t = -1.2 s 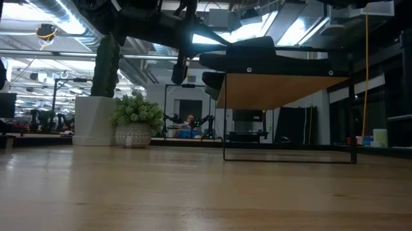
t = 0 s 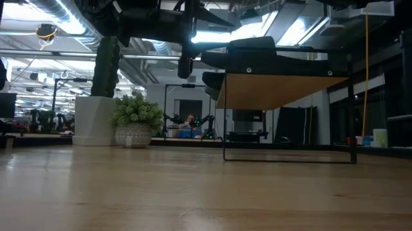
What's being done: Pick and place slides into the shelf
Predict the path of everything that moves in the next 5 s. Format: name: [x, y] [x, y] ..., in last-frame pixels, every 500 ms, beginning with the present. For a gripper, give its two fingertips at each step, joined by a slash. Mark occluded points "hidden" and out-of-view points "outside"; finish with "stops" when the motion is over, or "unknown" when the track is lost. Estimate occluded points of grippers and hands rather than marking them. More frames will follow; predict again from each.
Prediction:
robot's left gripper: [232, 44]/[234, 28] [232, 39]/[234, 23] [230, 45]/[232, 30] [231, 52]/[236, 38] [230, 54]/[236, 40] [229, 43]/[234, 29] [223, 24]/[225, 11] [205, 36]/[207, 29] [203, 19]/[204, 13] [152, 17]/[152, 11] [131, 39]/[130, 34]

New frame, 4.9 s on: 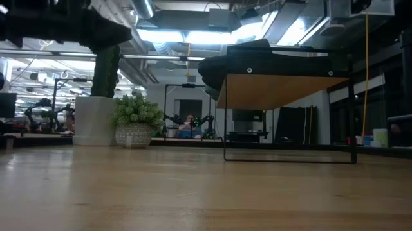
robot's left gripper: [133, 36]/[132, 32] [128, 51]/[127, 46] [127, 58]/[126, 54] [127, 63]/[126, 59] stops
robot's right gripper: outside [343, 14]/[343, 14] [344, 37]/[343, 37] [344, 46]/[342, 47] [343, 46]/[342, 47] [344, 44]/[342, 45] [354, 36]/[352, 37] [342, 50]/[340, 51] stops

